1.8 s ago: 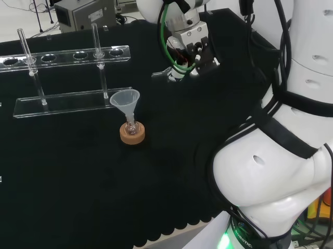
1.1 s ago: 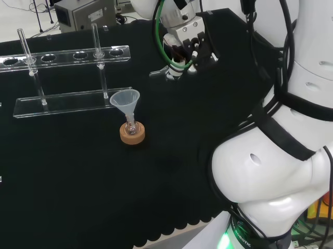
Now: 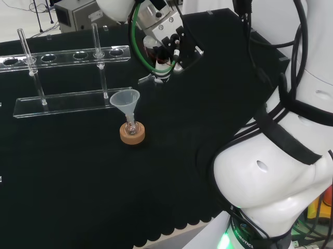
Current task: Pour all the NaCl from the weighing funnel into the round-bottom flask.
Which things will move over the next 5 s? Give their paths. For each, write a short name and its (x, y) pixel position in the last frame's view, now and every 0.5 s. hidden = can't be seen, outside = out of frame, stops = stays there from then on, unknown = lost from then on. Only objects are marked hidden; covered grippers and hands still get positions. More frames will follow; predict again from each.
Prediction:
clear glass weighing funnel: (153, 76) (151, 78) (148, 80) (148, 81) (148, 81) (149, 81) (150, 81) (143, 82) stops
robot's hand: (163, 78) (161, 80) (158, 81) (158, 82) (161, 81) (159, 82) (160, 81) (155, 82) (157, 80) (153, 82) (155, 81)

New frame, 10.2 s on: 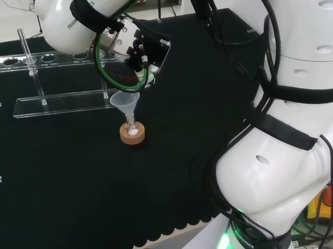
robot's hand: (150, 78) (149, 78) (145, 77) (149, 78) (148, 78) (149, 77) (146, 77) (147, 76) (146, 75) (146, 75) (145, 73)

